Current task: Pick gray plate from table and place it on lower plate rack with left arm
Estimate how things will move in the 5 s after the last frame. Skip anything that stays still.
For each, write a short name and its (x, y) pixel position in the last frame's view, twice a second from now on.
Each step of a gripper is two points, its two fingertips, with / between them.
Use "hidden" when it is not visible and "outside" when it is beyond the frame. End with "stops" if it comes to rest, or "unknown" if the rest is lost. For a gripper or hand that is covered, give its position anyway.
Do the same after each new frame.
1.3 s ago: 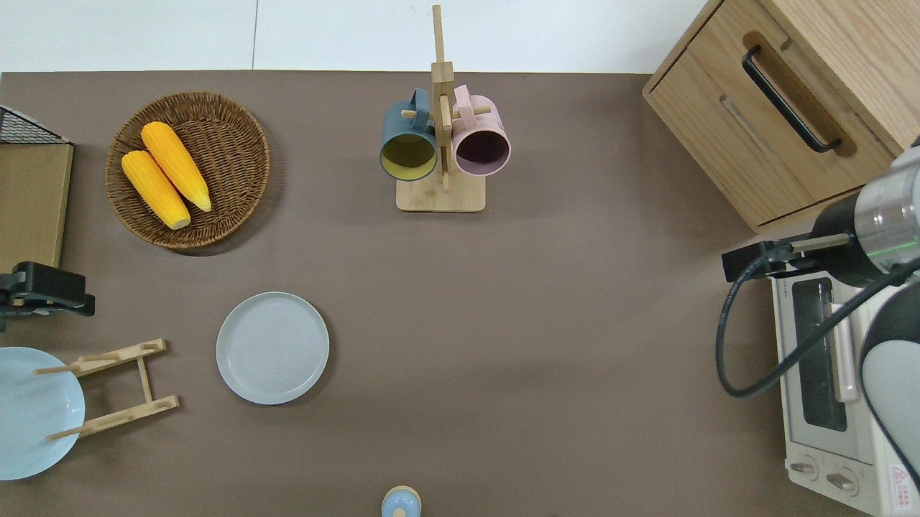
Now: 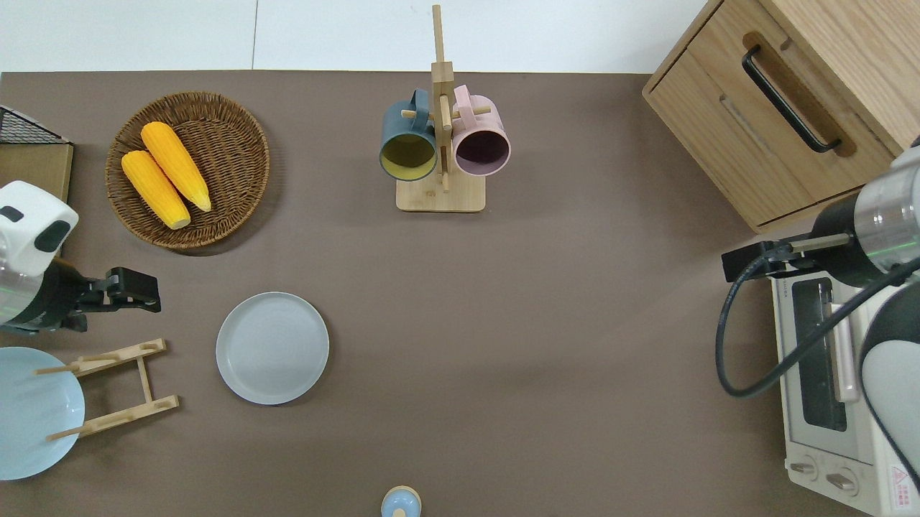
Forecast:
gray plate: (272, 348) (272, 348) (272, 348) (272, 348) (272, 348) (272, 347) (276, 346) (276, 346) (275, 344) (249, 340) (181, 347)
robot's left gripper: (156, 306)/(87, 325) (191, 325)/(130, 343) (213, 352)/(158, 371) (236, 373)/(184, 393) (252, 365)/(203, 387) (253, 367)/(219, 382) (237, 372)/(234, 374) (235, 372)/(235, 372) (234, 368)/(233, 368) (195, 358)/(194, 359) (115, 365)/(114, 365)

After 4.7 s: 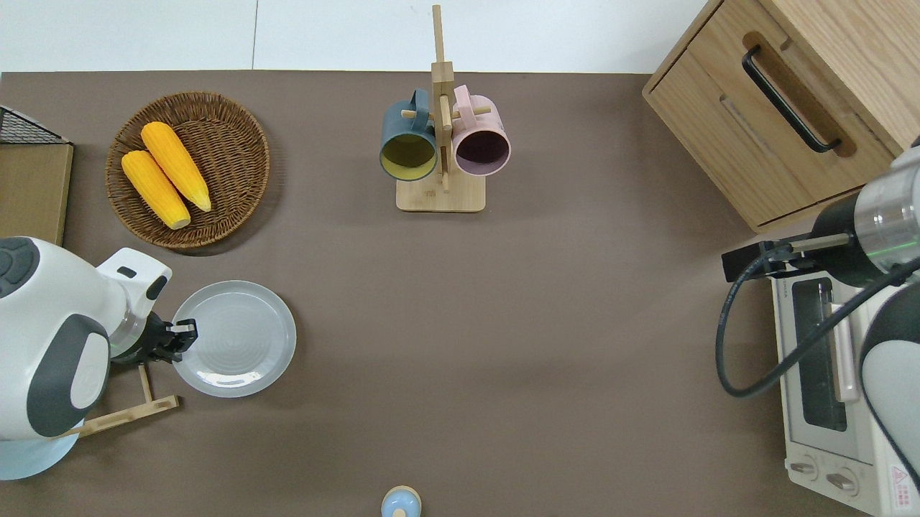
gray plate: (234, 339) (155, 351) (114, 374) (94, 386) (77, 388) (85, 389) (94, 388) (102, 386) stops
robot's left gripper: (177, 357)/(176, 358) (89, 367)/(88, 367) (43, 384)/(41, 384) (26, 391)/(24, 391) (9, 394)/(8, 395) (26, 401)/(25, 402) (63, 398)/(6, 408) (118, 379)/(41, 396) (124, 348)/(43, 368) (101, 330)/(22, 352) (99, 313)/(23, 335)

